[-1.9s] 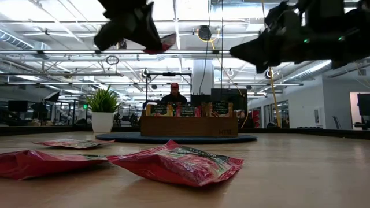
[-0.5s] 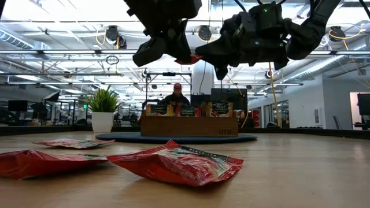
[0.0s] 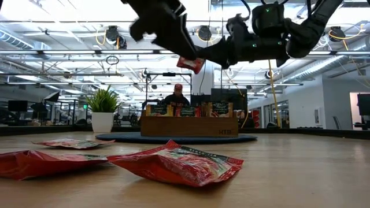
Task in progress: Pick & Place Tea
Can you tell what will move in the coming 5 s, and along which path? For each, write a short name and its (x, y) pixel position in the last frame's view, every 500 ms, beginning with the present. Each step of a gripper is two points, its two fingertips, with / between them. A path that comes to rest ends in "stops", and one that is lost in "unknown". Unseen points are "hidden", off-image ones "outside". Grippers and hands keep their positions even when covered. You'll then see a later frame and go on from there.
red tea packet: (191, 62) (187, 94) (187, 113) (186, 114) (187, 117) stops
robot's left gripper: (198, 58)/(197, 61) outside (149, 7)/(144, 2) (149, 12)/(144, 8) stops
robot's right gripper: (195, 52)/(195, 52) (187, 85)/(187, 85) (184, 106)/(184, 106) (184, 106)/(184, 106) (180, 102)/(182, 99) (171, 91)/(172, 88) (174, 102)/(175, 101) (176, 108)/(176, 107) (179, 104)/(179, 103) (189, 66)/(189, 66) (184, 108)/(184, 108)

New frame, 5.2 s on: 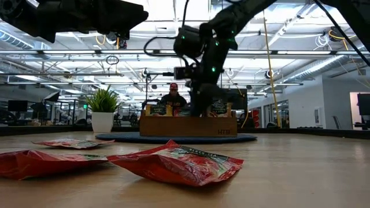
red tea packet: (179, 164) (179, 164) (179, 164) (179, 164) (179, 164) (179, 164) (181, 164) (191, 160) (212, 154) stops
robot's right gripper: (190, 118)/(190, 118) (188, 122)/(188, 122) (191, 130)/(191, 130) (188, 123)/(188, 123) (182, 105)/(182, 105) outside (274, 23)/(274, 23) (184, 167)/(184, 167) (216, 97)/(216, 97) (205, 104)/(196, 102) (220, 156)/(213, 148)

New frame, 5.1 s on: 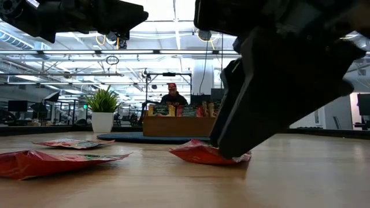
red tea packet: (210, 153) (202, 151) (213, 67) (207, 74) (154, 87) (164, 60) (165, 50) (164, 42) (162, 40) (164, 43) (177, 70)
robot's left gripper: (149, 13)/(144, 8) (149, 13)/(144, 8) (149, 13)/(144, 8) (149, 0)/outside (154, 25)/(153, 17) (156, 51)/(159, 46) (157, 50)/(159, 44) (156, 46)/(158, 41) (163, 49)/(164, 44) (163, 36)/(163, 36) (171, 64)/(171, 64)
robot's right gripper: (221, 160)/(213, 151) (248, 199)/(242, 188) (230, 79)/(229, 78) (213, 77)/(213, 77) (162, 97)/(161, 96) (171, 67)/(171, 66) (168, 51)/(168, 50) (171, 39)/(171, 38) (170, 39)/(170, 38) (179, 54)/(180, 51) (228, 64)/(228, 64)

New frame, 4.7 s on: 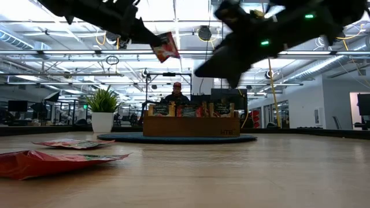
red tea packet: (165, 47) (186, 85) (188, 99) (190, 113) (188, 117) stops
red tea packet: (73, 144) (73, 144) (73, 144) (73, 144) (73, 144) (73, 144) (73, 144) (73, 144) (73, 144) (82, 144) (96, 145)
robot's left gripper: (162, 42)/(162, 42) (185, 77)/(185, 77) (191, 95)/(191, 95) (192, 104)/(192, 104) (188, 104)/(188, 106) (178, 70)/(181, 70) (104, 71)/(103, 65) (59, 133)/(67, 123) (51, 143)/(61, 133) (64, 153)/(73, 142) (71, 168)/(75, 160)
robot's right gripper: (192, 74)/(194, 72) (248, 55)/(248, 55) (265, 50)/(265, 51) (266, 50)/(266, 50) (266, 50)/(266, 50) (266, 51)/(266, 51) (266, 50)/(266, 51) (267, 42)/(267, 43) stops

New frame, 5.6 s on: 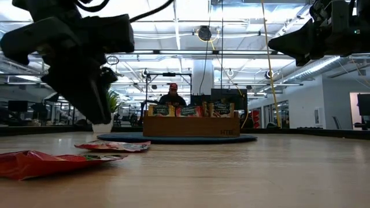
red tea packet: (113, 146) (124, 145) (134, 143) (153, 116) (174, 83) (201, 59) (248, 73) (256, 73) (238, 65) (227, 61) (216, 58)
robot's left gripper: (110, 124)/(103, 124) (114, 170)/(106, 177) (123, 169)/(122, 170) (184, 46)/(184, 46) (188, 52)/(188, 52) (190, 53)/(190, 54) (191, 60)/(192, 62) (231, 34)/(232, 28) (235, 44)/(238, 29) (236, 48)/(239, 39) (231, 38)/(231, 38)
robot's right gripper: (267, 42)/(267, 43) (267, 43)/(267, 43) (267, 42)/(267, 43) (248, 49)/(248, 52) (199, 49)/(200, 60) (192, 50)/(192, 50) (238, 63)/(238, 63) (262, 80)/(262, 80) (241, 68)/(241, 68) (237, 65)/(237, 65) (237, 69)/(237, 69)

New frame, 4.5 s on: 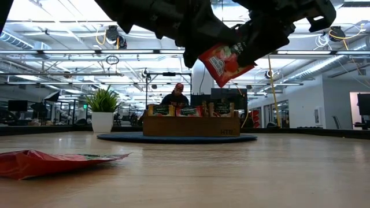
red tea packet: (227, 61) (216, 58) (188, 80) (191, 96) (194, 108) (194, 108) (195, 107) (195, 106) (195, 104) (198, 112) (198, 110)
robot's left gripper: (236, 48)/(239, 39) (231, 38)/(231, 38) (188, 60)/(188, 60) (199, 86)/(199, 86) (197, 96)/(197, 96) (197, 81)/(201, 81) (188, 43)/(192, 40) (154, 9)/(154, 2) (152, 4)/outside stops
robot's right gripper: (237, 65)/(237, 65) (237, 69)/(237, 69) (245, 67)/(244, 68) (242, 70)/(242, 70) (242, 70)/(242, 70) (242, 70)/(242, 70) (234, 80)/(233, 81) (203, 95)/(202, 95) (197, 99)/(197, 99) (192, 85)/(192, 85) (198, 107)/(198, 107)

